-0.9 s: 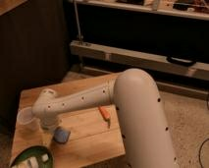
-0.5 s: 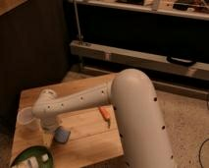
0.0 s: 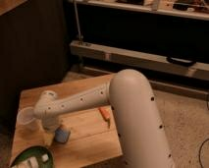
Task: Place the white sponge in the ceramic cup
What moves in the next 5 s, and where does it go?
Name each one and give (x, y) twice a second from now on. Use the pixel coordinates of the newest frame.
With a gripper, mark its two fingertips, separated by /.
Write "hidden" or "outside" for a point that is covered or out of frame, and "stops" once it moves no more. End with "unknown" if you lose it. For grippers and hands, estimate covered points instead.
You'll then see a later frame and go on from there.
blue-gray sponge: (62, 136) (62, 130) (61, 125) (58, 119) (40, 112) (22, 105) (16, 104) (19, 109) (21, 112) (22, 112) (23, 112)
robot's right gripper: (60, 124)/(49, 146) (57, 129)/(51, 141) (54, 133)/(54, 134) (57, 116)/(57, 117) (43, 102)/(43, 103) (17, 97)/(16, 98) (17, 105)/(17, 106) (18, 109)/(18, 110) (19, 111)/(18, 112) (21, 108)/(18, 117) (24, 102)/(19, 121)

